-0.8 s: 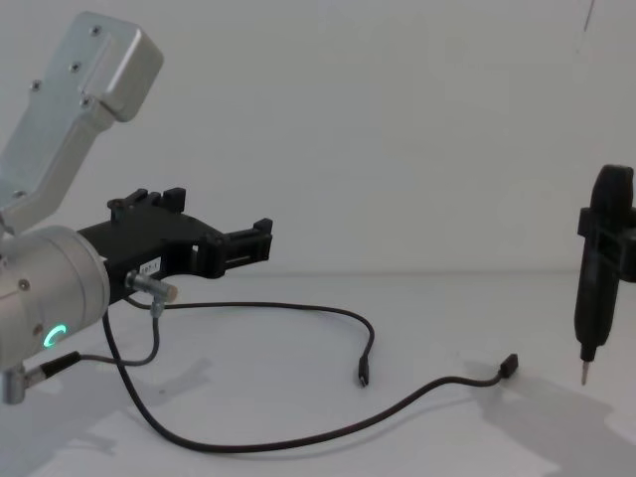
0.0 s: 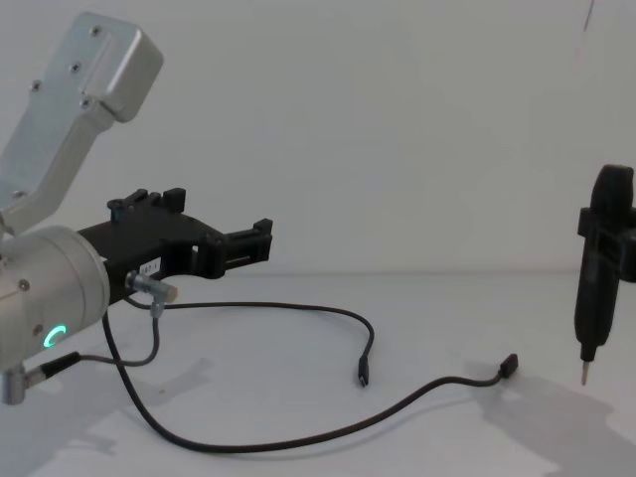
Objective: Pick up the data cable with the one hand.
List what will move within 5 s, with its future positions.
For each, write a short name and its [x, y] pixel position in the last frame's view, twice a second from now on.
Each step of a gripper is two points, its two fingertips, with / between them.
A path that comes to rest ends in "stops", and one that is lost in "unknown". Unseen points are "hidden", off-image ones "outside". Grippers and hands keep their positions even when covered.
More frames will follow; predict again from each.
left gripper: [264, 240]/[176, 202] [264, 240]/[176, 202] [264, 240]/[176, 202] [268, 239]/[181, 200] [306, 252]/[221, 217] [352, 268]/[270, 237] [388, 309]/[310, 279] [425, 350]/[349, 321] [448, 373]/[372, 340] [449, 378]/[388, 350] [437, 373]/[402, 357]

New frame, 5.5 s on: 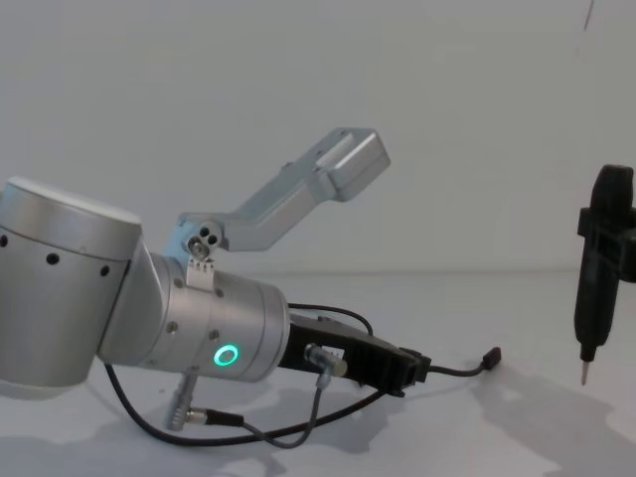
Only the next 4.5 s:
black data cable: [272, 371] [272, 369] [270, 348] [271, 332] [271, 316] stops
black test pen: [600, 268] [599, 258] [588, 172] [584, 126] [580, 80] [570, 83] [562, 89] [556, 96] [553, 100] [552, 102]
left gripper: [425, 369]/[416, 364] [427, 363]/[418, 358] [431, 305]/[422, 300] [408, 278]/[400, 271] [385, 250]/[379, 242] [380, 249]/[374, 241] stops
right gripper: [586, 224]/[611, 218] [585, 214]/[610, 209] [576, 125]/[600, 124] [575, 73]/[598, 75] [574, 21]/[595, 26] [563, 30]/[584, 34] [554, 38]/[575, 42] [549, 47]/[569, 50] [545, 50]/[566, 53] [543, 53]/[563, 56]

